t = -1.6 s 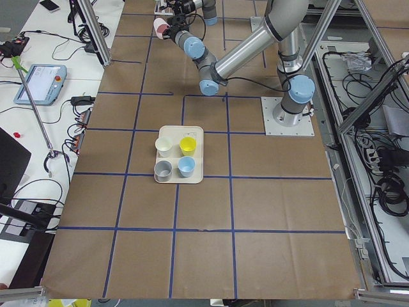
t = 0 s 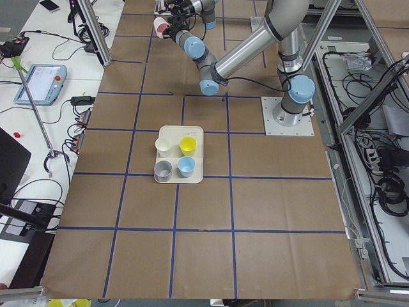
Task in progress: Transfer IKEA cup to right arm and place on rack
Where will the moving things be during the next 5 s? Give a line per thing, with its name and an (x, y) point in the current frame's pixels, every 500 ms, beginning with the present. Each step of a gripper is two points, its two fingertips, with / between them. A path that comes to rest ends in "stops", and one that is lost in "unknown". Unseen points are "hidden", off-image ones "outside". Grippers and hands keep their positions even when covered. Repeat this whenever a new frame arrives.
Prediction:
pink cup: (160, 28) (160, 28) (160, 28) (160, 28) (160, 28) (160, 27) (158, 21) (153, 10) hidden hidden hidden
robot's left gripper: (169, 27)/(169, 27) (169, 27)/(169, 27) (169, 27)/(169, 27) (169, 27)/(169, 27) (169, 26)/(169, 26) (165, 26)/(172, 23) (158, 32)/(172, 25) (155, 44)/(169, 35) (150, 59)/(161, 46) (150, 72)/(157, 56) (155, 69)/(158, 54)
robot's right gripper: (159, 14)/(165, 31) (157, 17)/(163, 34) (157, 18)/(163, 35) (156, 20)/(162, 35) (155, 22)/(160, 34) (155, 22)/(160, 34) (152, 15)/(156, 27) (148, 4)/(150, 13) outside/(146, 0) outside outside

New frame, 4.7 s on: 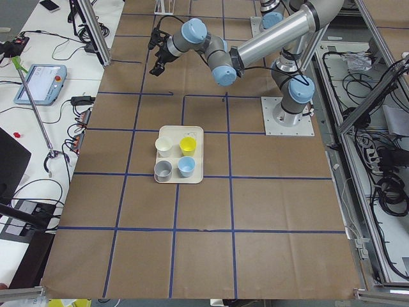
robot's left gripper: (151, 73)/(156, 57) (160, 66)/(162, 51) (174, 63)/(174, 49) (186, 57)/(184, 44) (191, 60)/(189, 46) stops

